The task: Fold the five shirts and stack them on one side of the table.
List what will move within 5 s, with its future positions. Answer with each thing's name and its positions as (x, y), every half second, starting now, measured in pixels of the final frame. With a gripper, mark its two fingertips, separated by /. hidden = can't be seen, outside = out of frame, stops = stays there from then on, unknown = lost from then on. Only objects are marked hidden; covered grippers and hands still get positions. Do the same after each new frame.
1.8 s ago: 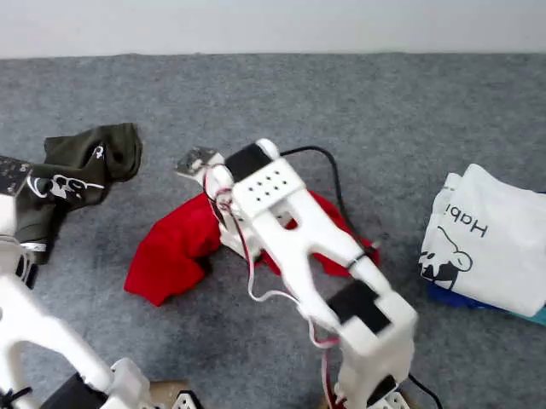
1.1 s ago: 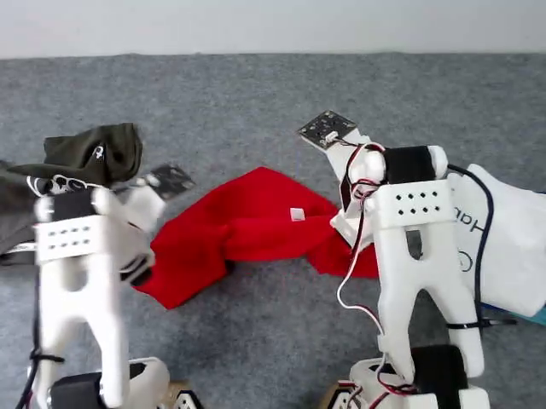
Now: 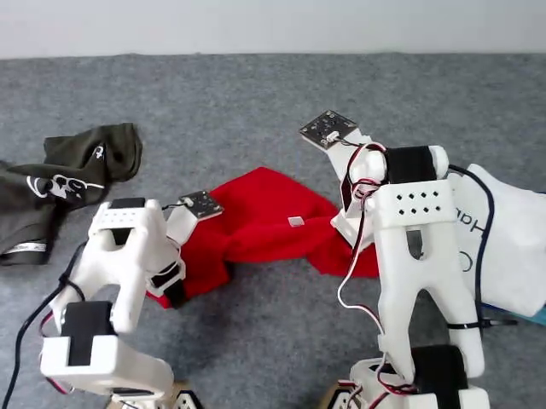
red shirt: (253, 234) (269, 224) (260, 193) (213, 165) (242, 243) (239, 251) (255, 238) (258, 220) (266, 180) (264, 216) (264, 236)
left gripper: (177, 305)/(170, 297) (162, 258)/(156, 251) (99, 167)/(92, 154) outside outside (29, 131)/(29, 148) (115, 105)/(120, 118) (136, 74)/(140, 86) (145, 35)/(148, 45) (154, 124)/(156, 132) (166, 228)/(165, 225)
right gripper: (358, 239)/(364, 233) (380, 217)/(386, 210) (404, 166)/(411, 158) (456, 84)/(456, 68) (496, 160)/(498, 141) (452, 177)/(454, 162) (405, 154)/(407, 143) (398, 122)/(399, 112) (408, 85)/(410, 76) (395, 143)/(400, 136) (396, 213)/(401, 206)

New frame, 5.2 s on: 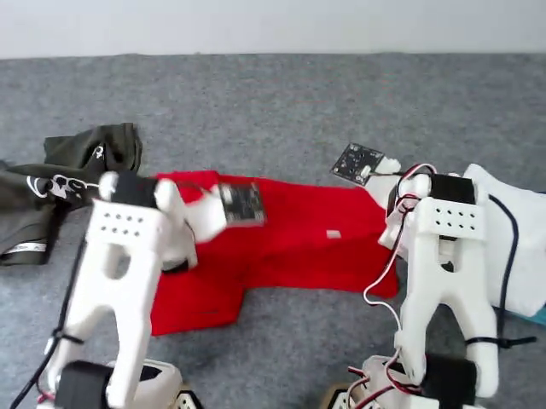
left gripper: (171, 270)/(169, 262) (168, 309)/(166, 299) (146, 278)/(136, 263) (156, 240)/(137, 222) (161, 206)/(141, 191) (126, 189)/(112, 181) (89, 186)/(73, 180) outside outside outside outside
right gripper: (396, 240)/(402, 234) (393, 260)/(399, 254) (404, 262)/(418, 248) (387, 242)/(406, 227) (377, 227)/(396, 213) (375, 227)/(389, 216) (320, 249)/(330, 237) (227, 304)/(235, 288) (186, 335)/(195, 314) (186, 327)/(193, 311) (190, 324)/(195, 311)

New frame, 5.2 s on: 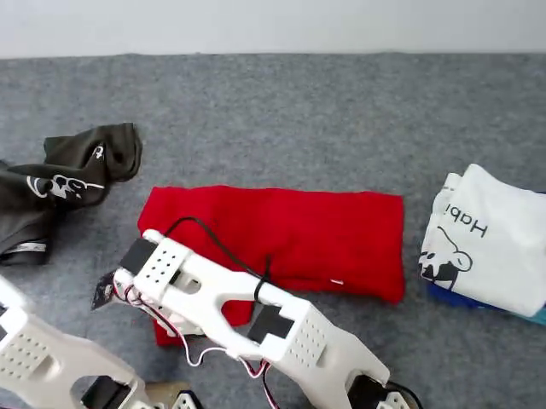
red shirt: (258, 251) (258, 251) (258, 252) (261, 248) stops
right gripper: (192, 336)/(199, 319) (193, 335)/(197, 325) (189, 312)/(192, 304) (197, 288)/(200, 280) (205, 262)/(208, 254) (222, 234)/(226, 227) (227, 220)/(233, 210) (216, 222)/(223, 211) (202, 232)/(208, 220) (183, 238)/(188, 227) (189, 226)/(195, 216)

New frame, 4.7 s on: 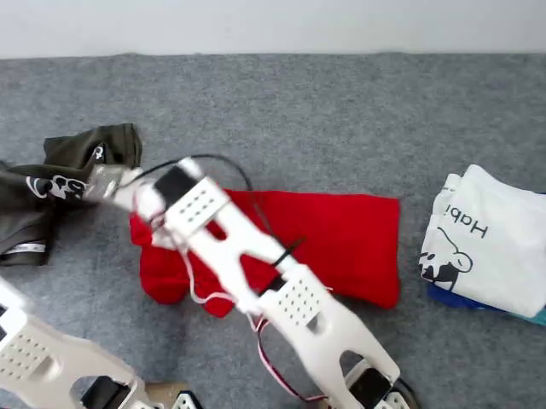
right gripper: (175, 240)/(180, 229) (199, 217)/(204, 207) (216, 210)/(222, 200) (197, 217)/(203, 207) (175, 221)/(181, 211) (166, 220)/(171, 210) (204, 244)/(209, 233) (239, 256)/(244, 245) (242, 264)/(248, 254) (223, 281)/(230, 269) (205, 299)/(212, 283)

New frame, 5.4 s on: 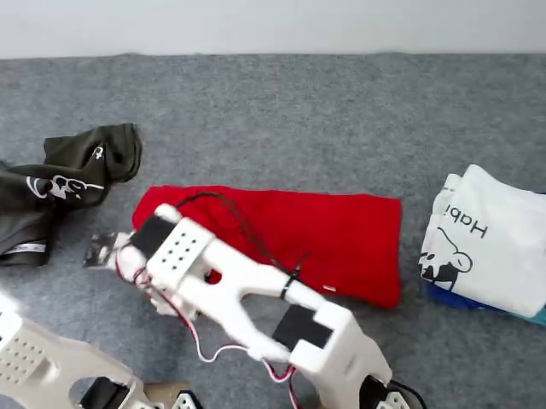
right gripper: (189, 313)/(197, 295) (204, 323)/(211, 303) (212, 317)/(216, 308) (217, 252)/(220, 245) (241, 229)/(247, 220) (202, 262)/(210, 247) (174, 318)/(182, 297) (177, 315)/(183, 300) (178, 287)/(182, 279) (182, 245)/(185, 237) (193, 216)/(197, 209)

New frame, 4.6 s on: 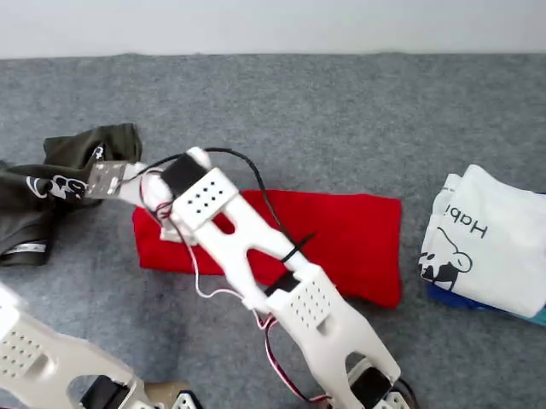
right gripper: (183, 236)/(186, 228) (195, 211)/(200, 204) (174, 223)/(179, 214) (185, 220)/(190, 210) (201, 233)/(206, 222) (238, 234)/(244, 224) (210, 220)/(216, 210) (223, 216)/(229, 206) (254, 210)/(261, 200) (318, 229)/(333, 223) (357, 251)/(385, 246)

